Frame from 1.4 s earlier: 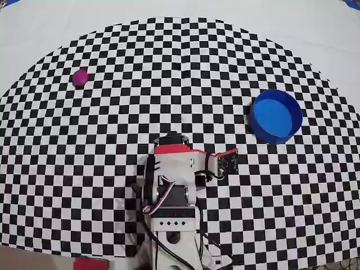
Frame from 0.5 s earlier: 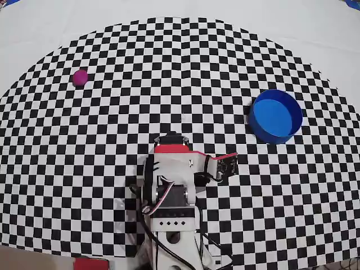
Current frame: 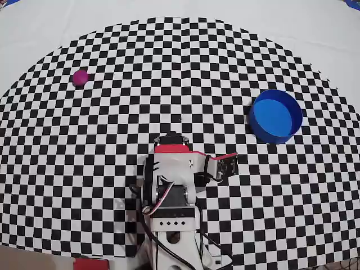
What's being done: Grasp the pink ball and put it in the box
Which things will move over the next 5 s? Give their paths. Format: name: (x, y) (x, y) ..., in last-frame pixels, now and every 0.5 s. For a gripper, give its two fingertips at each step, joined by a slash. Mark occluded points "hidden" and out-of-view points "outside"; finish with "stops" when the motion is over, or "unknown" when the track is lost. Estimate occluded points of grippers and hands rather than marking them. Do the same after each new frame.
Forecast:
gripper: (177, 119)/(177, 119) (177, 119)/(177, 119) (177, 119)/(177, 119) (177, 119)/(177, 119) (177, 119)/(177, 119) (177, 118)/(177, 118) (175, 89)/(175, 88) (178, 63)/(177, 63) (182, 62)/(182, 62) (184, 61)/(184, 61) (184, 61)/(167, 61)

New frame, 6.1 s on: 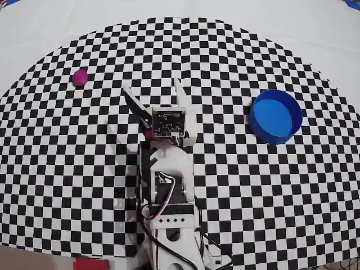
gripper: (174, 62)/(138, 65) (154, 65)/(119, 71) (134, 71)/(100, 81) (119, 77)/(87, 90) (114, 81)/(83, 94) (115, 86)/(85, 99) (108, 88)/(80, 102) (109, 86)/(81, 99) (110, 82)/(82, 95) (107, 77)/(80, 89) (107, 72)/(80, 84)

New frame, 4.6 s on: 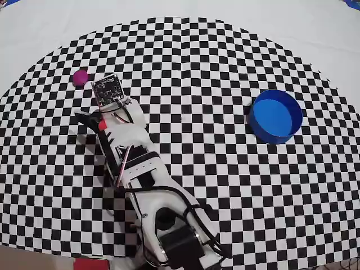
gripper: (107, 75)/(79, 88) (106, 71)/(80, 83) (105, 67)/(79, 79) (103, 64)/(78, 75) (102, 62)/(78, 74) (97, 59)/(74, 70) (92, 60)/(69, 71) (92, 57)/(69, 68) (91, 55)/(69, 66) stops

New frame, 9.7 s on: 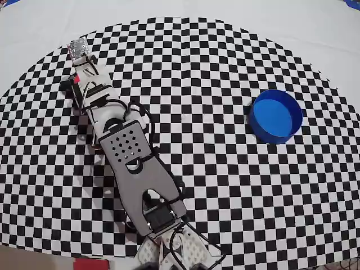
gripper: (85, 53)/(65, 64) (86, 53)/(77, 58) (86, 53)/(78, 57) (85, 52)/(78, 56) (83, 46)/(76, 51) (84, 42)/(75, 46) (90, 40)/(81, 44) (103, 36)/(94, 40) (118, 35)/(107, 38) (142, 32)/(132, 34) (167, 30)/(157, 32)

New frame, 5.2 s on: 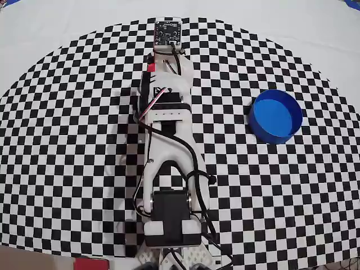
gripper: (175, 30)/(165, 31) (191, 24)/(180, 24) (207, 25)/(196, 25) (230, 31)/(219, 29) (251, 36)/(240, 33) (269, 43)/(259, 39) (285, 50)/(275, 45) (301, 54)/(291, 48) (313, 60)/(303, 54) (311, 67)/(302, 61) (309, 73)/(299, 67)

